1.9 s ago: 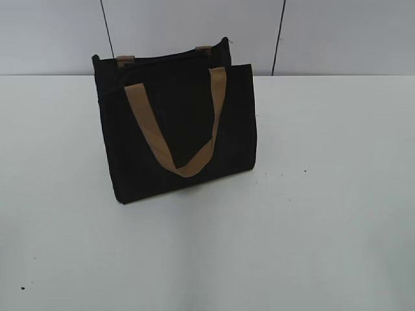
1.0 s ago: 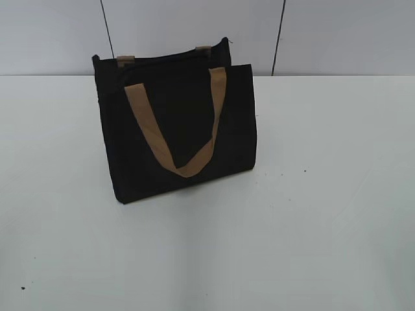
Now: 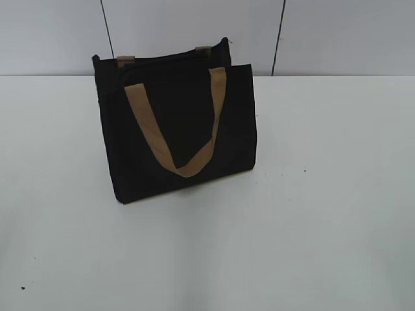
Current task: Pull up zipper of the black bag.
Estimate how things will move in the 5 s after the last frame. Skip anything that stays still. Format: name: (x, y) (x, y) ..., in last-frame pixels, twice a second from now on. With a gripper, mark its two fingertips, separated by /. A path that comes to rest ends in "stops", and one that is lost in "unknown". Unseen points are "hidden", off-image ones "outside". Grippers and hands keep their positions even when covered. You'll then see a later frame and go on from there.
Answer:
robot's left gripper: outside outside outside outside/(2, 100) outside outside/(8, 92) (14, 99)/(29, 97) (51, 130)/(60, 138) (89, 135)/(99, 143) (108, 139)/(115, 149) (116, 130)/(124, 142)

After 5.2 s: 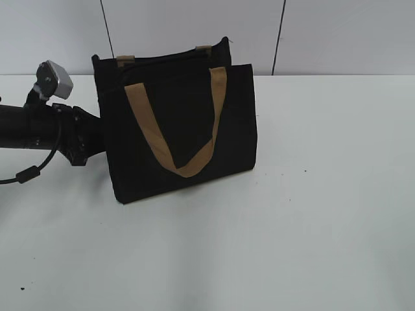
robot's left gripper: (117, 130)/(123, 141) (114, 134)/(114, 135) (106, 105)/(107, 105) (101, 96)/(102, 97) (100, 84)/(101, 85) (102, 83)/(103, 84) (102, 83)/(103, 84) (102, 83)/(103, 84) (102, 83)/(103, 84) (104, 81)/(104, 82) (102, 72)/(103, 72)
robot's right gripper: outside outside outside outside outside (79, 30)/(107, 29) (91, 67)/(119, 63) (100, 78)/(126, 71) (100, 81)/(125, 75) (102, 89)/(127, 82) (103, 77)/(127, 72)

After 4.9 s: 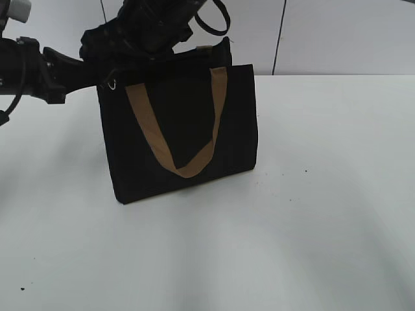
robot's left gripper: (103, 74)/(104, 75) (102, 71)/(103, 72) (102, 71)/(103, 72) (90, 71)/(91, 71) (88, 84)/(88, 85) (85, 85)/(85, 85) (87, 84)/(88, 85) (89, 82)/(90, 82) (92, 81)/(93, 81) (88, 83)/(88, 84) (80, 87)/(80, 88)
robot's right gripper: (102, 77)/(127, 72) (108, 81)/(129, 77) (110, 87)/(125, 84) (122, 73)/(122, 73) (146, 60)/(146, 60) (149, 56)/(149, 56) (91, 62)/(116, 56) (93, 80)/(118, 71) (112, 83)/(113, 82) (125, 61)/(125, 61) (160, 46)/(160, 46)

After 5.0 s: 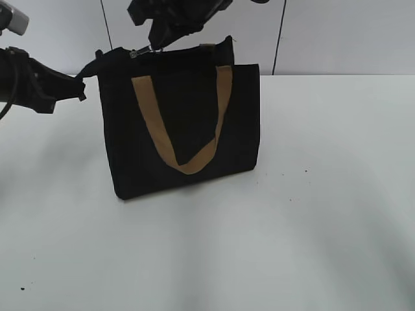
black tote bag with tan handles: (178, 116) (183, 114) (178, 119) (177, 119) (177, 119) (177, 119) (177, 119) (177, 119) (178, 119) (171, 118) (171, 119)
robot's left gripper: (80, 87)/(80, 88) (64, 89)/(64, 89) (73, 86)/(73, 86) (55, 64)/(62, 67) (59, 66)/(71, 70) (55, 71)/(73, 79) (74, 77)/(95, 90) (76, 88)/(76, 88) (68, 89)/(69, 89) (45, 90)/(46, 90) (44, 90)/(45, 91)
robot's right gripper: (160, 46)/(160, 46) (196, 41)/(196, 41) (178, 37)/(178, 37) (119, 24)/(119, 24) (86, 19)/(86, 19) (71, 35)/(71, 35) (69, 30)/(69, 30) (92, 28)/(92, 28) (153, 45)/(153, 45) (184, 44)/(184, 44) (221, 40)/(221, 40)

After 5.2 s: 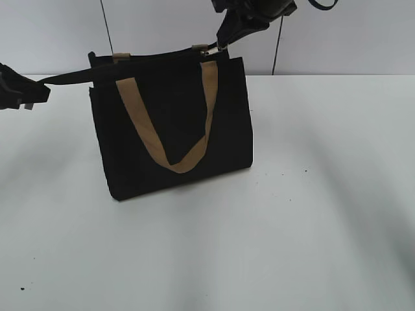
robot's left gripper: (45, 90)/(46, 91) (47, 92)/(48, 92) (48, 92)/(66, 102) outside/(8, 48) outside outside outside outside outside outside outside
robot's right gripper: (225, 44)/(225, 44) (214, 35)/(231, 35) (220, 3)/(244, 3) outside outside outside outside outside outside outside outside

